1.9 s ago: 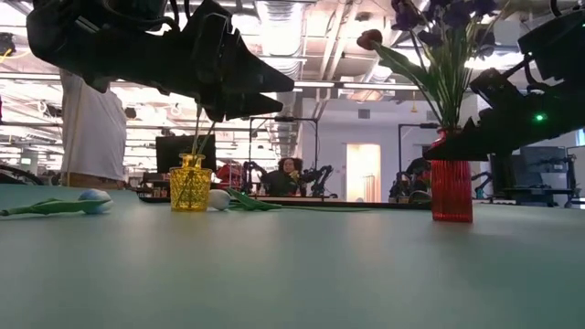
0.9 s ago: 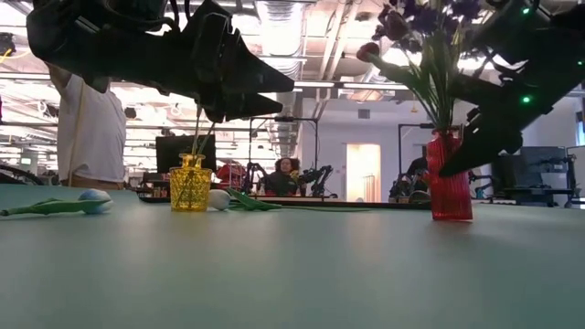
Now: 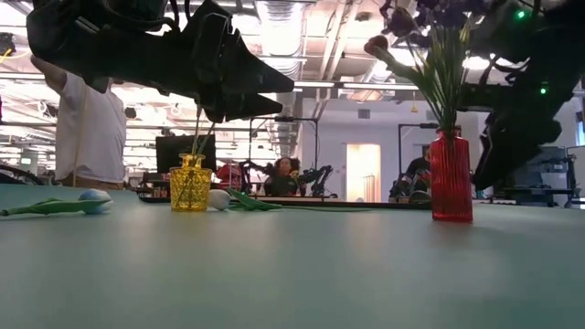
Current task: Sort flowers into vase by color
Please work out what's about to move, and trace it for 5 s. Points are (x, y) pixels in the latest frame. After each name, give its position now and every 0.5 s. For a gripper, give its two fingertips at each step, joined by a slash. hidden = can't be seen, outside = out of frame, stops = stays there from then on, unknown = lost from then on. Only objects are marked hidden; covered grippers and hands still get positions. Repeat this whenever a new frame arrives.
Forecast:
light blue tulip: (272, 204) (272, 204) (272, 204) (272, 204) (272, 204) (272, 204) (273, 205) (275, 202) (276, 186) (239, 161) (174, 151)
robot's left gripper: (282, 108)/(293, 88) (281, 115)/(291, 96) (271, 143)/(279, 131) (301, 148)/(314, 155) (300, 185)/(309, 201) (295, 201)/(305, 208) (286, 217)/(294, 217) (280, 212)/(281, 214) (295, 187)/(295, 187) (249, 165)/(249, 165) (184, 156)/(184, 156)
robot's right gripper: (473, 189)/(471, 186) (515, 160)/(516, 172) outside outside outside outside/(566, 121) outside/(554, 121) outside/(556, 121) outside/(562, 124) outside/(572, 127) outside/(567, 126)

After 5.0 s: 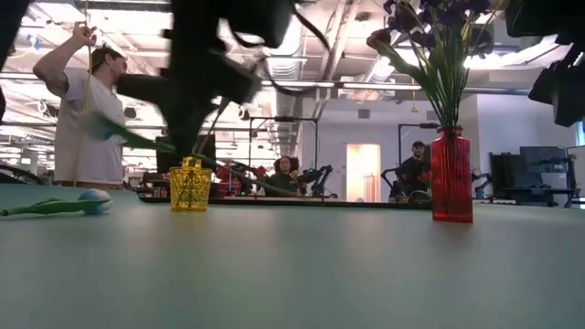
light blue tulip: (174, 151) (168, 137) (181, 117) (206, 94) (231, 70) (244, 69) (248, 78) (245, 82) (247, 57) (252, 29) (252, 27)
robot's left gripper: (184, 156)/(184, 156) (167, 145)/(167, 145) (223, 102)/(223, 102) (251, 68)/(251, 68) (254, 58)/(254, 58) (253, 58)/(253, 58) (253, 56)/(241, 71) outside/(206, 1) outside (235, 58)/(226, 31) (269, 24)/outside
robot's right gripper: outside/(567, 126) outside outside/(503, 41) outside/(333, 69) (247, 28)/(265, 91) (251, 76)/(257, 92) (254, 92)/(254, 93) (249, 104)/(250, 105) (246, 78)/(247, 79) (246, 42)/(246, 43) (246, 43)/(247, 44)

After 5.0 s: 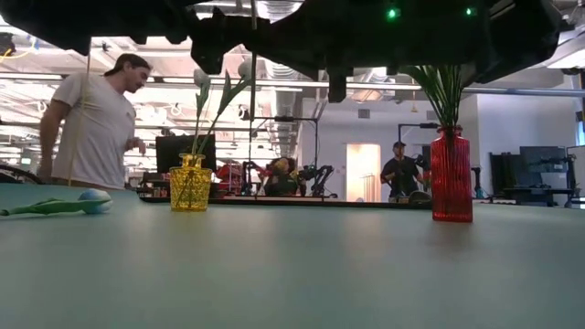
light blue tulip: (252, 27) (252, 26) (233, 31) (213, 37) (199, 47) (202, 68) (199, 78) (200, 95) (201, 111) (207, 120) (222, 118)
robot's left gripper: (269, 24)/outside (267, 12)/outside (264, 9)/(264, 9) (230, 54)/(230, 54) (205, 61)/(205, 61) (208, 90)/(208, 90) (207, 89)/(207, 89) (206, 125)/(206, 125) (206, 137)/(206, 137) (201, 141)/(206, 141) (190, 123)/(195, 122)
robot's right gripper: (246, 43)/(247, 44) (246, 40)/(247, 41) (244, 33)/(249, 43) (237, 31)/(253, 61) (237, 40)/(254, 69) stops

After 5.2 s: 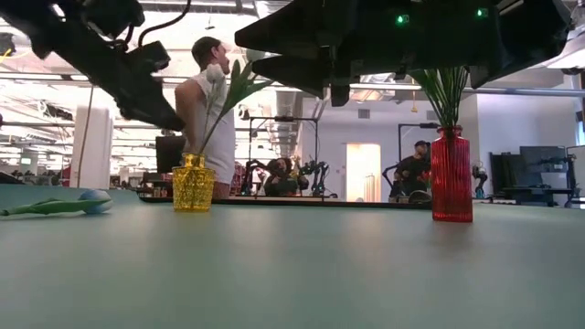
light blue tulip: (44, 206) (44, 206) (44, 206) (44, 206) (44, 206) (68, 190) (143, 124) (207, 65) (216, 52) (205, 49) (206, 58)
robot's left gripper: (182, 130)/(185, 127) (109, 155)/(111, 147) (32, 189)/(35, 183) outside outside outside (108, 132)/(108, 132) (227, 76)/(227, 76) (232, 22)/(232, 22) (211, 37)/(211, 37) (206, 48)/(206, 48)
robot's right gripper: (237, 41)/(253, 70) (236, 43)/(253, 71) (238, 47)/(254, 75) (241, 65)/(257, 90) (241, 66)/(257, 90) (241, 67)/(257, 91) (241, 70)/(257, 93) (241, 71)/(257, 94) (242, 76)/(258, 97) (245, 89)/(260, 107) (244, 93)/(260, 111)

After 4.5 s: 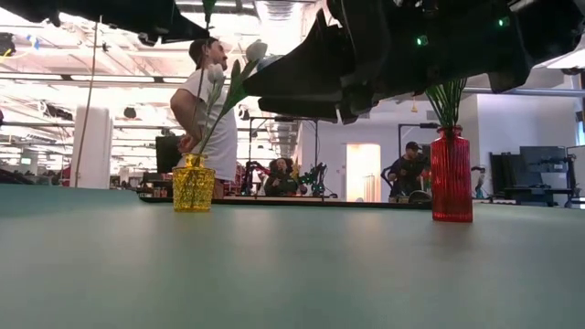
light blue tulip: (205, 49) (206, 58) (208, 67) (208, 72) (206, 81) (200, 94) (197, 109) (194, 123) (197, 130) (201, 133) (201, 133)
robot's left gripper: (211, 37)/(211, 37) (206, 48)/(206, 48) (211, 56)/(211, 56) (213, 63)/(213, 63) (211, 70)/(211, 70) (203, 89)/(203, 89) (199, 105)/(200, 105) (194, 121)/(200, 119) (177, 123)/(181, 117) (199, 60)/(192, 45) (198, 29)/(182, 14)
robot's right gripper: (245, 89)/(260, 107) (244, 93)/(260, 111) (244, 94)/(260, 112) (244, 94)/(260, 112) (245, 97)/(261, 114) (245, 98)/(261, 116) (245, 98)/(261, 116) (245, 98)/(261, 116) (244, 97)/(260, 115) (253, 64)/(268, 85) (379, 69)/(368, 94)

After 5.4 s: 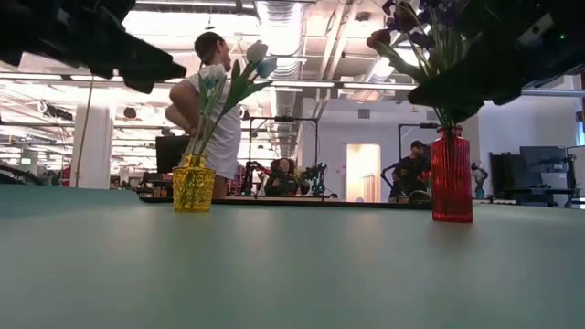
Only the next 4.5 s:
robot's left gripper: (186, 70)/(173, 60) (161, 79)/(149, 68) (152, 86)/(140, 74) (151, 87)/(139, 75) (151, 87)/(139, 75) (152, 88)/(141, 76) (152, 88)/(141, 76) (152, 88)/(141, 76) (152, 88)/(141, 76) (153, 93)/(141, 82)
robot's right gripper: (408, 99)/(408, 100) (427, 111)/(427, 111) (444, 125)/(444, 125) (454, 138)/(454, 138) (467, 124)/(467, 125) (465, 114)/(464, 115) stops

